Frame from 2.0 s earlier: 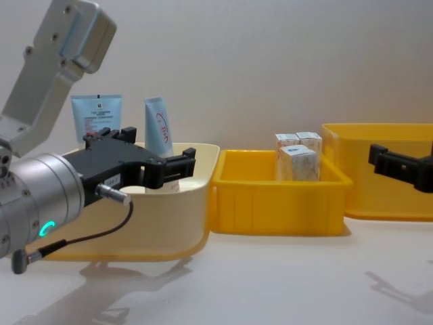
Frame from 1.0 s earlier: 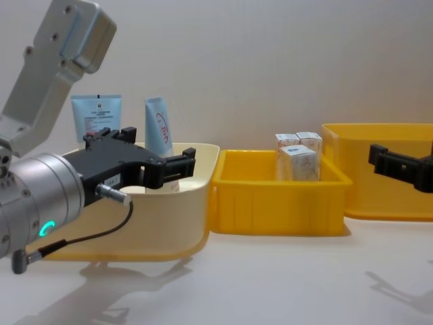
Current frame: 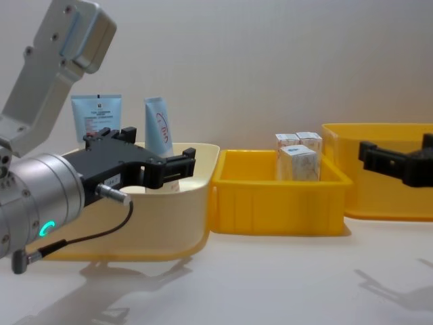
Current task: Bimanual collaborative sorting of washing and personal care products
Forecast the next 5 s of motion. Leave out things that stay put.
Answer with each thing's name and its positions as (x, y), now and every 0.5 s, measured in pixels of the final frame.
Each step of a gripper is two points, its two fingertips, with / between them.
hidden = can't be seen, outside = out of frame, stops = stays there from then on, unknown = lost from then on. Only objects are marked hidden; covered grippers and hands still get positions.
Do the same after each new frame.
white patterned soap box: (298, 183) (298, 183) (298, 183) (298, 183) (298, 183) (298, 183) (298, 183) (298, 183) (291, 181) (297, 162) (311, 110)
right gripper: (363, 151)/(427, 142) (352, 149)/(415, 142) (340, 148)/(401, 140) (320, 125)/(379, 120) (298, 130)/(356, 126) (277, 149)/(334, 145) (267, 169)/(323, 164) (265, 173)/(320, 168) (274, 171)/(304, 168) (279, 151)/(309, 148) (293, 98)/(323, 95)

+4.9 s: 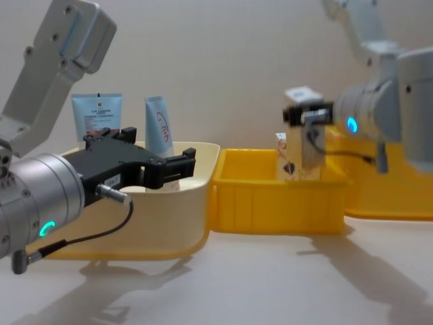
white patterned soap box: (305, 128) (337, 39) (390, 8) (403, 35) hidden hidden hidden hidden hidden hidden hidden
left gripper: (130, 135)/(190, 156) (130, 135)/(190, 156) (130, 135)/(190, 156) (130, 135)/(190, 156) (130, 135)/(190, 156) (129, 130)/(189, 152) (127, 119)/(186, 141) (127, 120)/(184, 136) (129, 130)/(185, 140) (132, 139)/(187, 149) (140, 143)/(179, 152)
right gripper: (286, 116)/(317, 112) (319, 24)/(350, 23) (375, 0)/(404, 0) (380, 30)/(411, 28) (363, 78)/(405, 75) (354, 105)/(400, 101) (352, 112)/(398, 108) stops

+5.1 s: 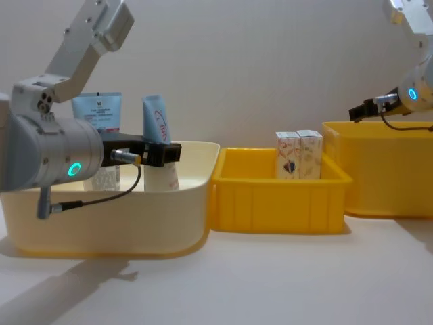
blue and white tube with red logo: (160, 162) (156, 162) (155, 162) (154, 161) (154, 160) (165, 118) (173, 87) (177, 71) (182, 57) (189, 44) (190, 45)
left gripper: (141, 144)/(177, 152) (149, 146)/(168, 151) (150, 146)/(167, 151) (150, 145)/(167, 150) (150, 144)/(166, 149) (161, 101)/(179, 106) (170, 69)/(188, 74) (173, 54)/(191, 58) (178, 41)/(195, 43) (186, 30)/(202, 31) (187, 32)/(202, 32)
right gripper: (351, 114)/(397, 110) (351, 114)/(397, 110) (351, 114)/(397, 110) (351, 114)/(397, 110) (351, 114)/(397, 110) (351, 114)/(397, 110) (351, 114)/(397, 110) (351, 114)/(397, 110) (344, 113)/(388, 108) (327, 109)/(367, 102) (304, 110)/(340, 102)

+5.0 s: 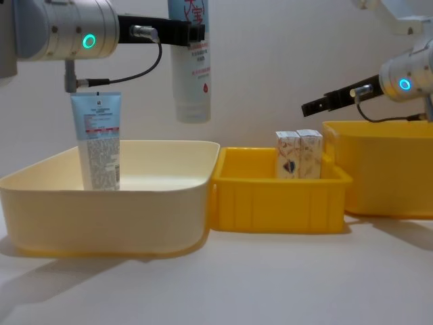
blue and white tube with red logo: (190, 45) (185, 43) (185, 47) (177, 49) (175, 50) (179, 56) (180, 59) (179, 61) (176, 62) stops
left gripper: (187, 32)/(202, 32) (181, 28)/(196, 29) (181, 33)/(197, 35) (174, 35)/(189, 37) (172, 36)/(187, 38) (176, 41)/(191, 43) (177, 44)/(192, 46) (176, 46)/(191, 48) (174, 47)/(189, 49) stops
right gripper: (304, 110)/(340, 102) (286, 108)/(317, 98) (268, 100)/(298, 91) (246, 89)/(274, 80) (218, 81)/(237, 75) (199, 82)/(216, 77) (188, 93)/(208, 87) (182, 100)/(209, 91) (180, 102)/(208, 92) stops

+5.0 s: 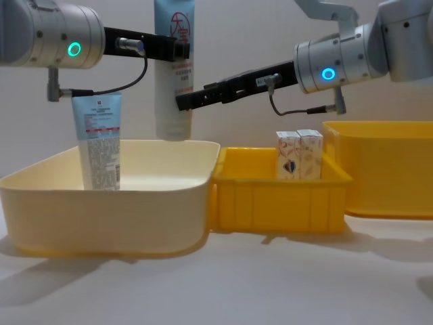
blue and white tube with red logo: (174, 64) (171, 62) (174, 60) (185, 59) (198, 60) (203, 60) (203, 61) (203, 61) (204, 61) (204, 60) (212, 57)
left gripper: (172, 49)/(187, 51) (170, 47)/(185, 49) (172, 45)/(187, 47) (183, 45)/(197, 46) (196, 46)/(210, 47) (201, 46)/(216, 47) (202, 46)/(216, 47) (202, 46)/(217, 47) (202, 45)/(219, 47) (199, 42)/(226, 48) (199, 40)/(232, 48)
right gripper: (179, 103)/(206, 92) (179, 103)/(206, 92) (179, 103)/(206, 92) (179, 103)/(206, 92) (179, 103)/(206, 92) (180, 102)/(204, 93) (182, 102)/(198, 95) (183, 101)/(198, 95) (183, 101)/(198, 95) (184, 100)/(198, 94) (192, 97)/(207, 92)

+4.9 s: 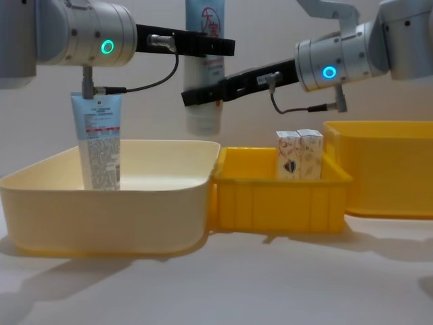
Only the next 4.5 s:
blue and white tube with red logo: (204, 60) (244, 49) (291, 43) (330, 38) (369, 35) (409, 33) hidden hidden hidden hidden
right gripper: (184, 99)/(199, 93) (225, 89)/(240, 84) (274, 83)/(291, 79) (313, 77)/(331, 73) (352, 72)/(372, 68) (392, 69)/(413, 65) outside outside outside outside

